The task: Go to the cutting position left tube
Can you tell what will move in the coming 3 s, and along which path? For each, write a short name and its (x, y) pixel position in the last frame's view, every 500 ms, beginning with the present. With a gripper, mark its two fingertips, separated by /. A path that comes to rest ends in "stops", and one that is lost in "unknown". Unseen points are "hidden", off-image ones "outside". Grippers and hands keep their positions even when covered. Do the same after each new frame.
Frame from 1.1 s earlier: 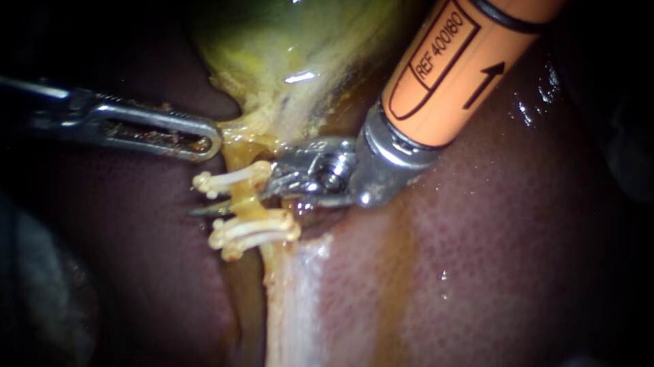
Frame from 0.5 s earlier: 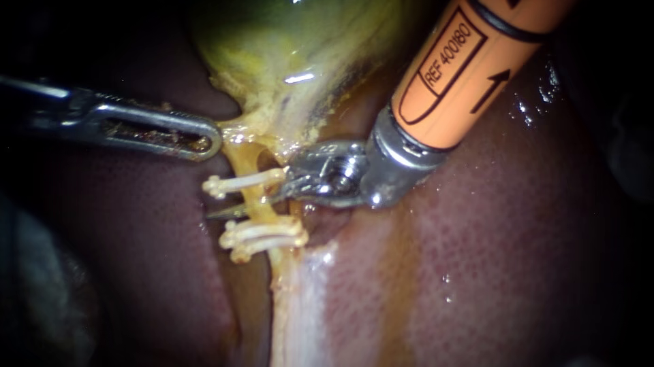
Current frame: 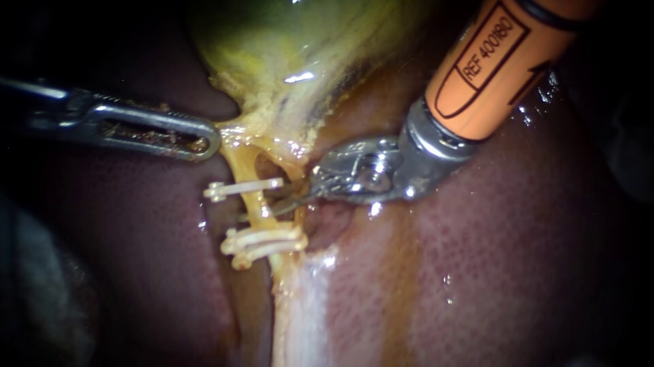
yellowish tube with white clips: (266, 225) (266, 225) (266, 225) (266, 225) (263, 226) (252, 226) (250, 224)
right gripper: (238, 214)/(238, 223) (264, 197)/(264, 227) (280, 186)/(279, 232) (260, 195)/(255, 242) (241, 200)/(237, 242) (199, 208)/(195, 250) (192, 204)/(176, 240)

